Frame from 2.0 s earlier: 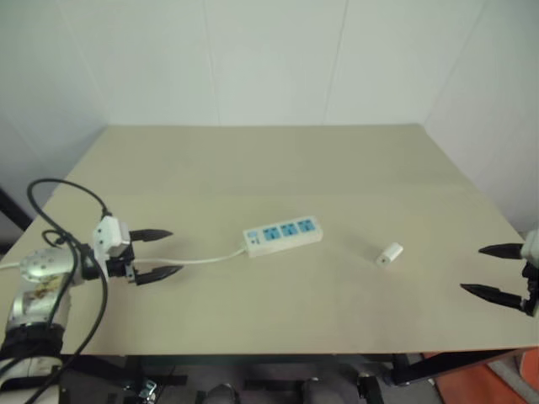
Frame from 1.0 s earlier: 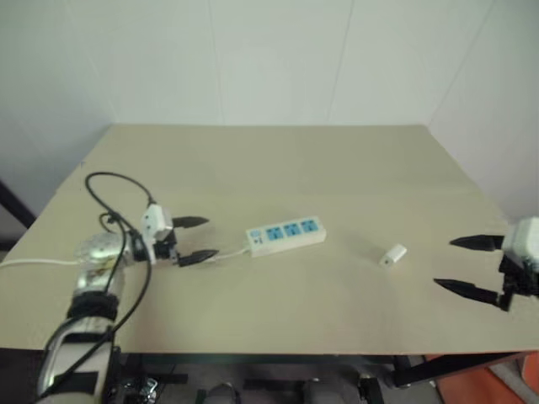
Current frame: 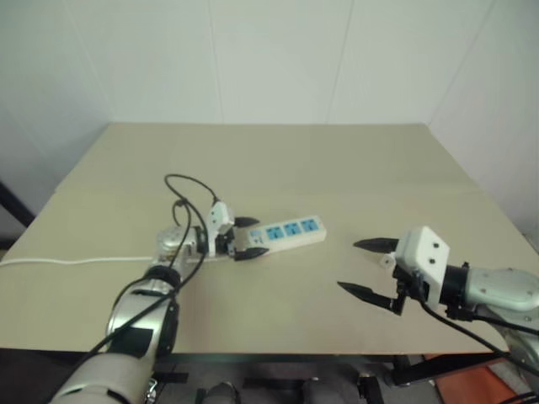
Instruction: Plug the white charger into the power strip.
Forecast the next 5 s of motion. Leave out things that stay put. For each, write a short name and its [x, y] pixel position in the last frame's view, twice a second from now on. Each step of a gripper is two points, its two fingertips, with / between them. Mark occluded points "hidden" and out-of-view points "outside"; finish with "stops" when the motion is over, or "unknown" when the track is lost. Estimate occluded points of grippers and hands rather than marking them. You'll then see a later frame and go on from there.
white power strip with blue sockets: [286, 235] [288, 235] [291, 237] [288, 240] [284, 240] [283, 240] [284, 240] [284, 240] [285, 241] [291, 258] [300, 277]
left gripper: [259, 221]/[269, 249] [257, 228]/[269, 252] [259, 228]/[272, 253] [260, 230]/[274, 256] [260, 229]/[276, 257] [256, 229]/[270, 256] [252, 233]/[265, 259] [252, 230]/[265, 257] [254, 234]/[266, 255] [260, 246]/[267, 270] [267, 260]/[269, 288]
right gripper: [353, 244]/[337, 282] [350, 249]/[334, 286] [352, 252]/[335, 290] [349, 257]/[334, 293] [350, 258]/[335, 294] [351, 259]/[335, 294] [351, 261]/[336, 297] [352, 262]/[337, 298] [352, 260]/[337, 296] [366, 252]/[368, 285] [380, 248]/[405, 276]

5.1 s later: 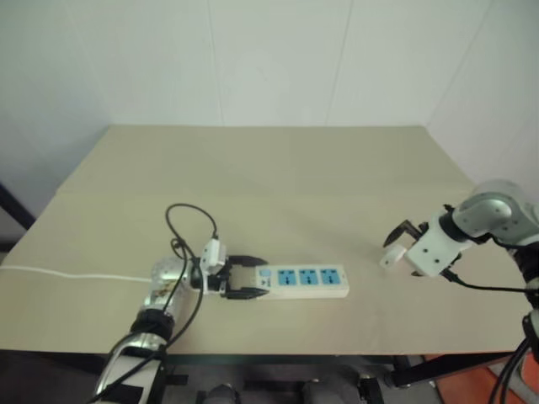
white charger: [392, 257] [391, 257] [390, 256] [385, 251] [353, 229] [314, 229] [284, 263] [280, 268] [283, 268] [289, 266] [285, 272]
left gripper: [269, 263]/[269, 291] [266, 263]/[268, 293] [264, 265]/[267, 294] [265, 266]/[268, 295] [265, 266]/[268, 295] [264, 268]/[267, 297] [264, 271]/[267, 302] stops
right gripper: [383, 247]/[412, 274] [369, 247]/[398, 273] [375, 255]/[395, 270] [374, 252]/[385, 262] [344, 221]/[345, 236] [316, 214]/[309, 227] [282, 248]/[278, 264] [277, 253]/[274, 268] [280, 254]/[277, 269] [285, 252]/[283, 267] [282, 258]/[279, 274]

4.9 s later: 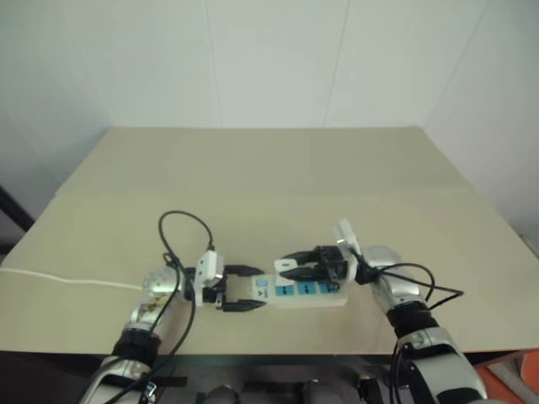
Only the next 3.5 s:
left gripper: [264, 272]/[267, 303] [265, 272]/[267, 303] [266, 273]/[268, 304] [265, 273]/[267, 304] [263, 275]/[265, 305] [262, 276]/[265, 306] [262, 268]/[265, 300] [260, 255]/[264, 290]
right gripper: [281, 258]/[279, 274] [282, 259]/[279, 275] [283, 260]/[280, 276] [281, 263]/[278, 278] [278, 264]/[275, 279] [277, 264]/[276, 287] [284, 258]/[285, 292] [295, 251]/[295, 284]

